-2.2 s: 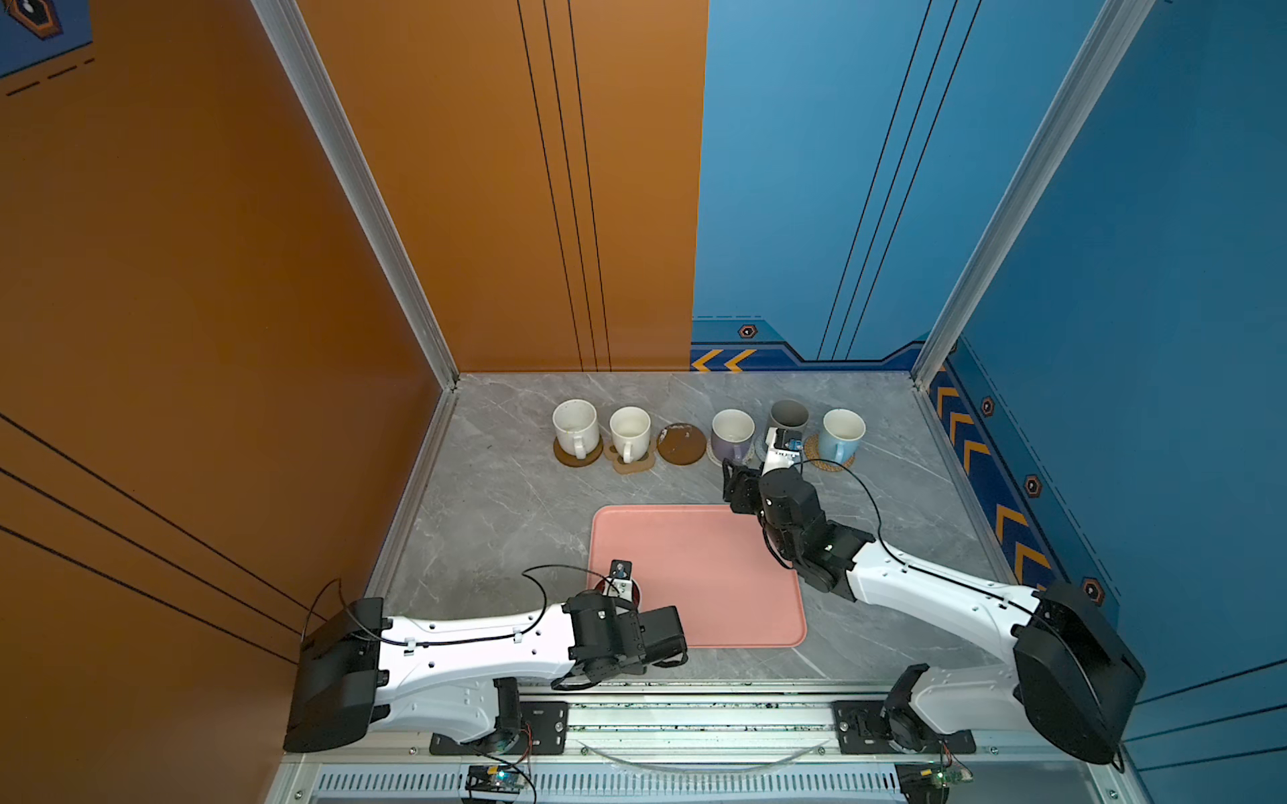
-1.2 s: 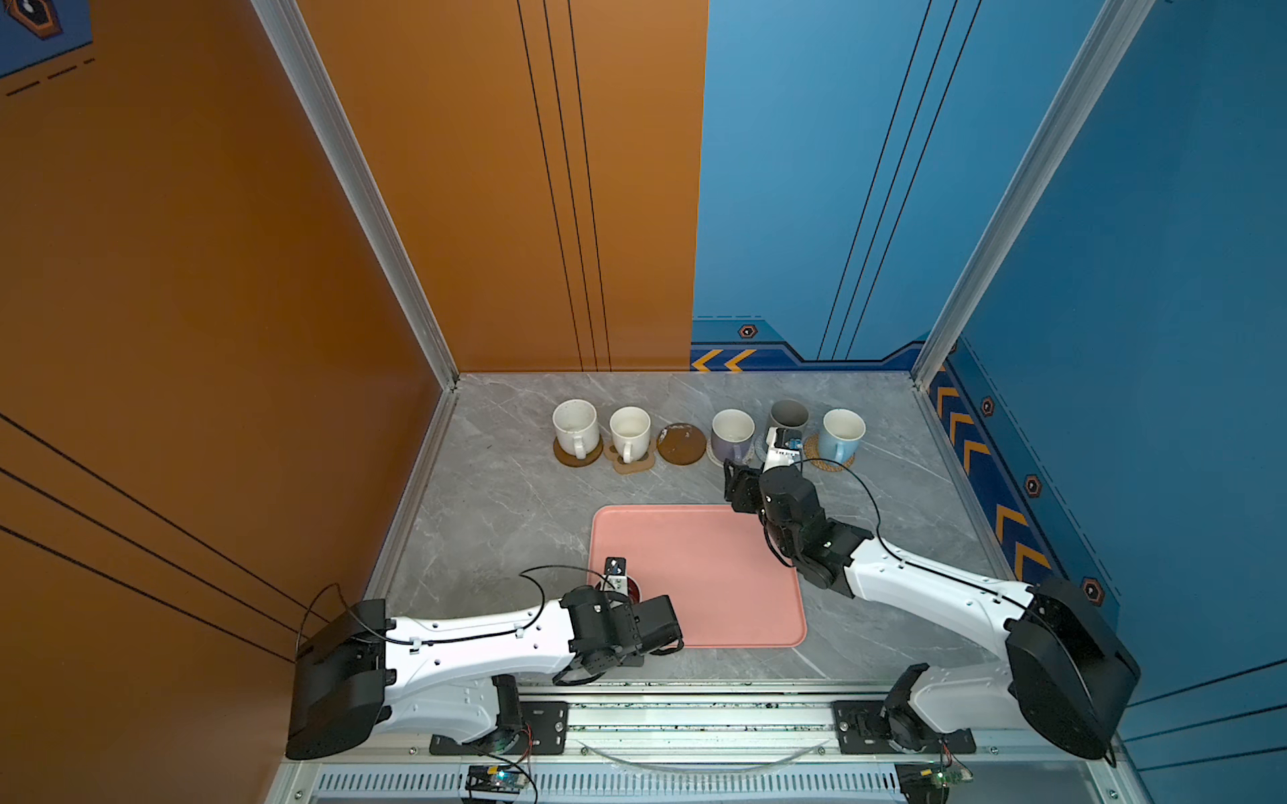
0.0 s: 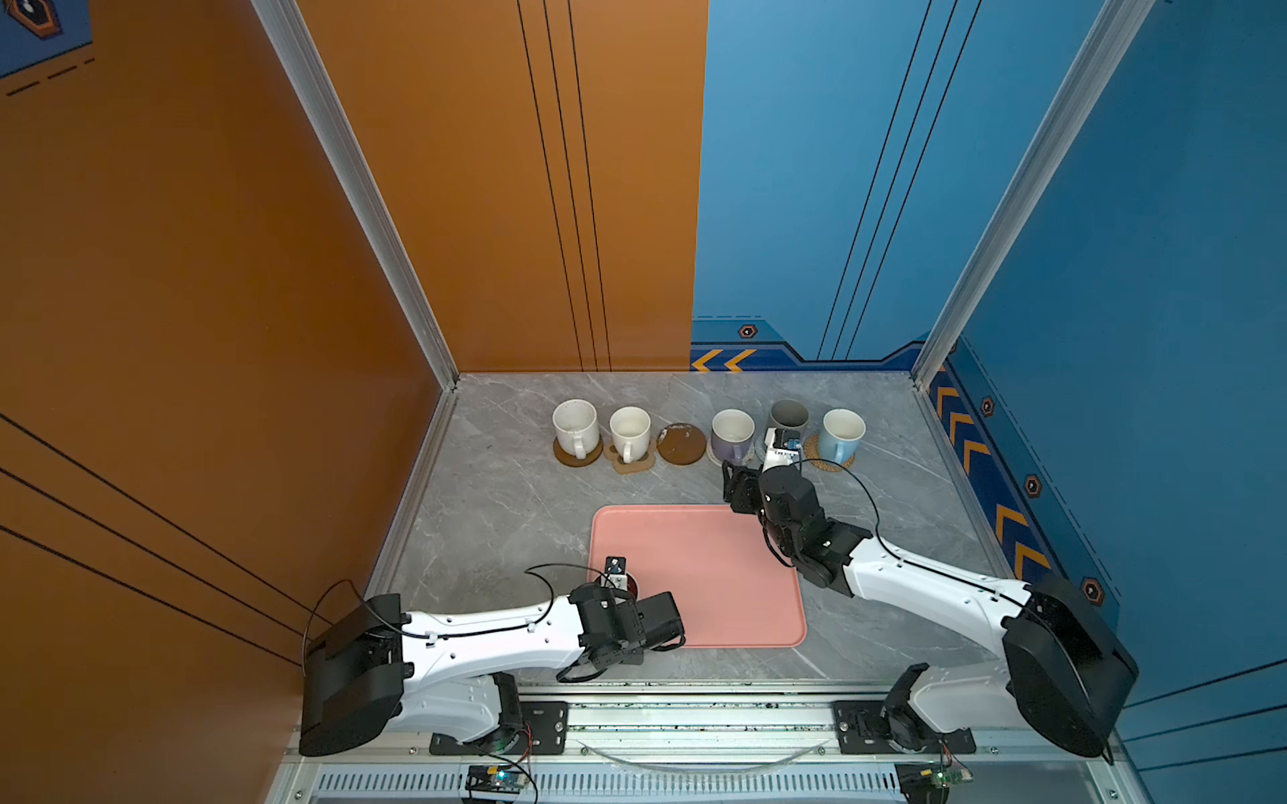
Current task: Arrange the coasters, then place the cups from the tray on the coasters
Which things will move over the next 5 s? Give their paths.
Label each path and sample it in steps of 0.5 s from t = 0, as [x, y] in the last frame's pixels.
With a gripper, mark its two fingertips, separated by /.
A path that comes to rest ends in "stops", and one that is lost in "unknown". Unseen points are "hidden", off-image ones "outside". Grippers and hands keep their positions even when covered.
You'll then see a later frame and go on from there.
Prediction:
white mug with red interior: [623, 597] [623, 597] [621, 591] [620, 580] [625, 558] hidden hidden hidden hidden hidden hidden
robot's left gripper: [606, 635]/[618, 636] [608, 635]/[617, 635] [609, 631]/[618, 631] [608, 623]/[617, 624] [615, 598]/[623, 598] [635, 553]/[644, 554] [658, 507]/[666, 507] [672, 471]/[679, 471] [677, 452]/[684, 452] stops
robot's right gripper: [727, 464]/[759, 468] [727, 464]/[760, 468] [724, 468]/[756, 471] [724, 467]/[756, 471] [728, 464]/[760, 468] [739, 459]/[770, 465] [752, 460]/[784, 467] [771, 460]/[802, 469] [780, 462]/[811, 471] stops

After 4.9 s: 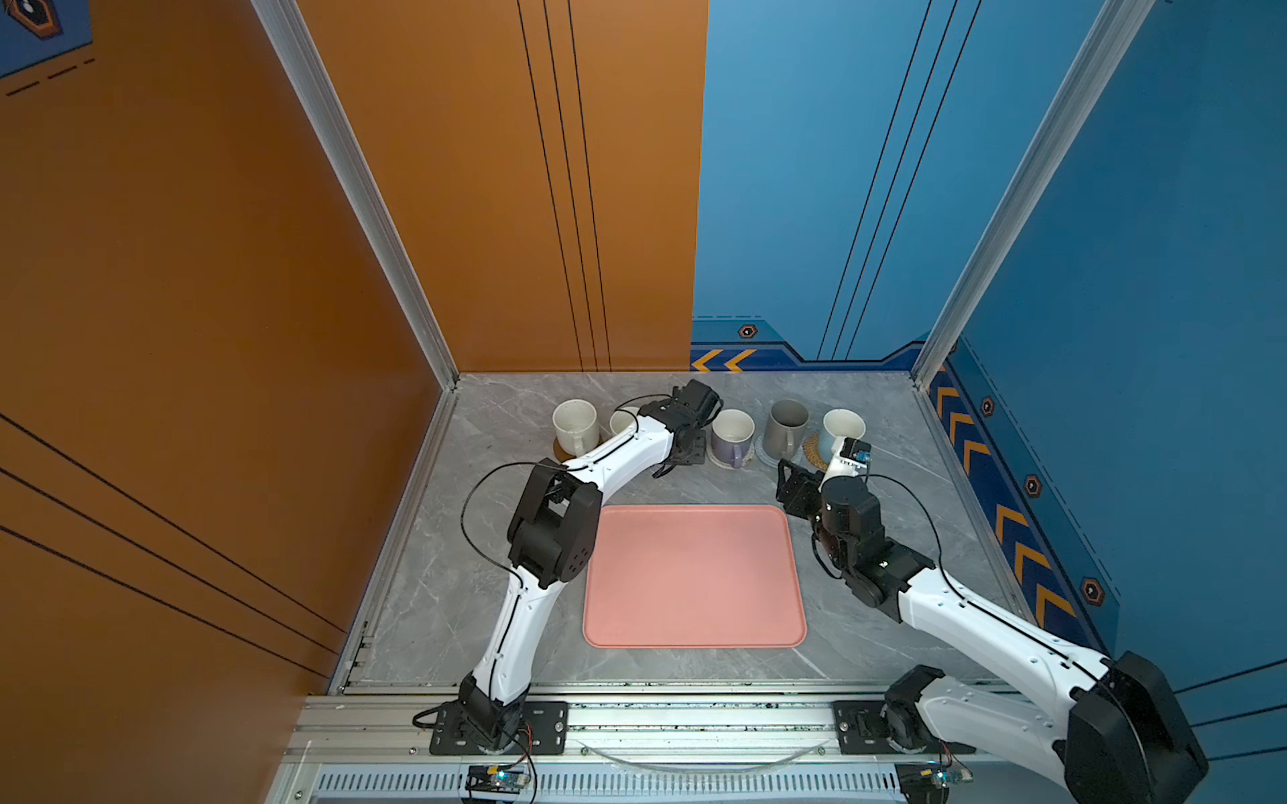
robot's left gripper: [676, 451]/[683, 451] [673, 451]/[679, 451] [672, 453]/[679, 453] [672, 452]/[679, 452] [674, 450]/[681, 450] [676, 451]/[682, 451] [675, 446]/[688, 446] [675, 446]/[697, 447] [667, 420]/[706, 424] [572, 453]/[629, 454] [486, 495]/[541, 484]
robot's right gripper: [783, 463]/[815, 473] [785, 463]/[816, 473] [785, 464]/[816, 474] [785, 464]/[816, 475] [785, 465]/[816, 475] [786, 464]/[817, 475] [786, 465]/[818, 475] [787, 464]/[819, 475] [785, 463]/[826, 477] [795, 473]/[847, 480] [842, 478]/[895, 484]

